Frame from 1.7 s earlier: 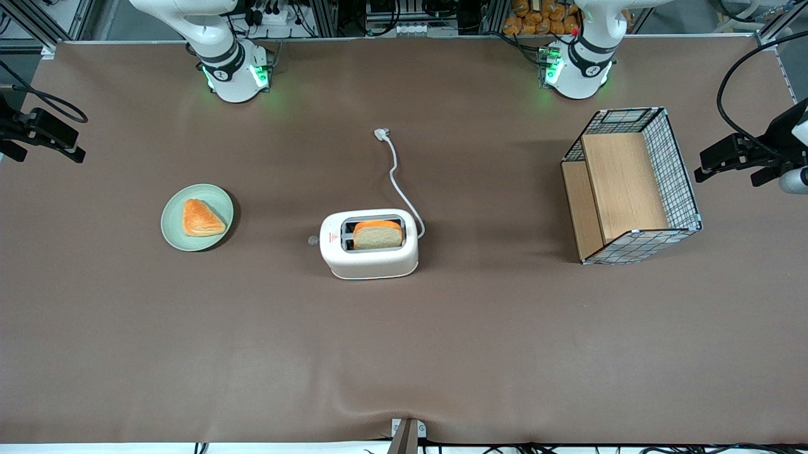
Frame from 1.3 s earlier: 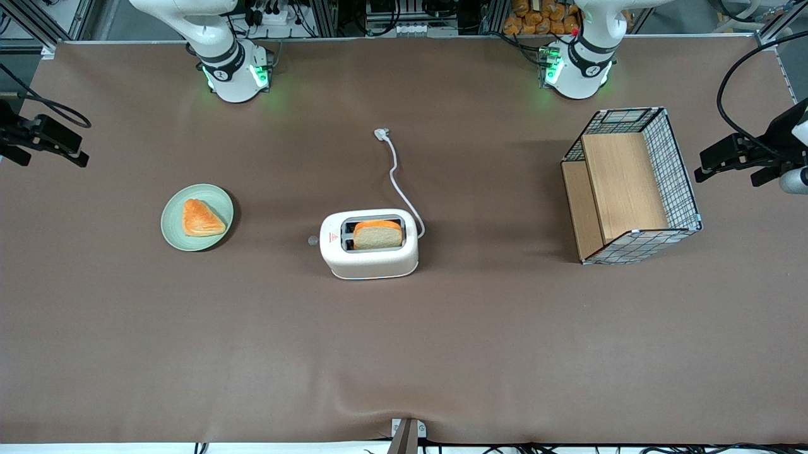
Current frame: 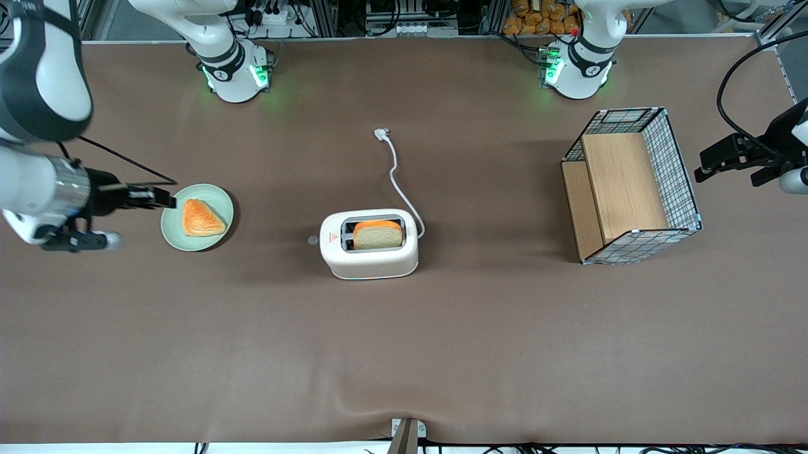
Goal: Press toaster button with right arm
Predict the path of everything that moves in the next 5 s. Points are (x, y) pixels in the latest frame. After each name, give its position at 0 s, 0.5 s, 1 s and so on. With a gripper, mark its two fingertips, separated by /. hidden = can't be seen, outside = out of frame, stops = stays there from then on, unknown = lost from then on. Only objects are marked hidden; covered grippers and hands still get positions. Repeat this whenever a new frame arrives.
gripper: (155, 205)/(177, 203) (225, 222)/(226, 222) (264, 237)/(264, 237) (292, 241)/(292, 241) (298, 242)/(298, 242) (304, 240)/(304, 240) (309, 239)/(309, 239) (312, 241)/(313, 241) (313, 245)/(313, 245) stops

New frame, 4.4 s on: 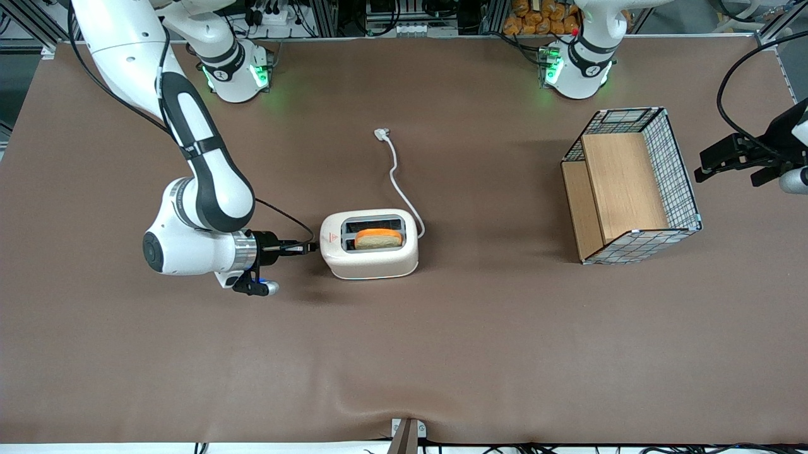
gripper: (315, 246)/(315, 247) (316, 248)/(316, 248) (317, 251)/(317, 251) (317, 252)/(318, 252) (317, 252)/(318, 252) (317, 252)/(318, 252) (317, 253)/(317, 253) (312, 254)/(312, 254) (291, 254)/(306, 254) (242, 270)/(272, 266) (185, 275)/(216, 268)

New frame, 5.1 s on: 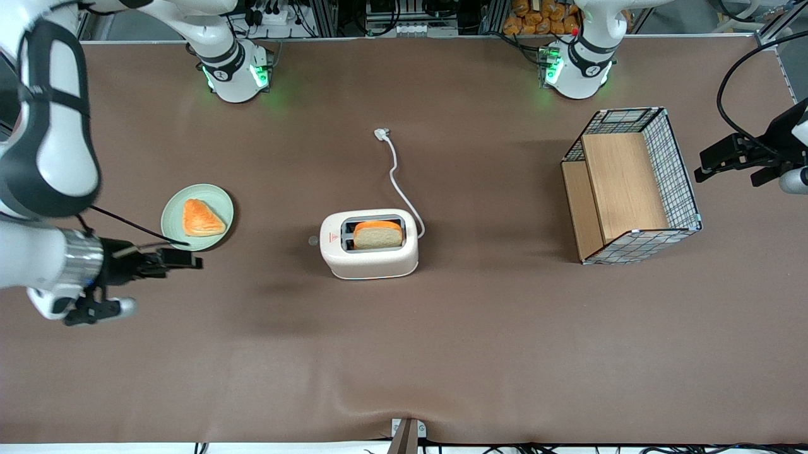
gripper: (169, 273)/(202, 264) (102, 218)/(146, 210) (55, 146)/(108, 142) (60, 155)/(112, 154) (42, 153)/(98, 153) (41, 152)/(96, 152) (39, 152)/(95, 152) (27, 153)/(81, 154) stops

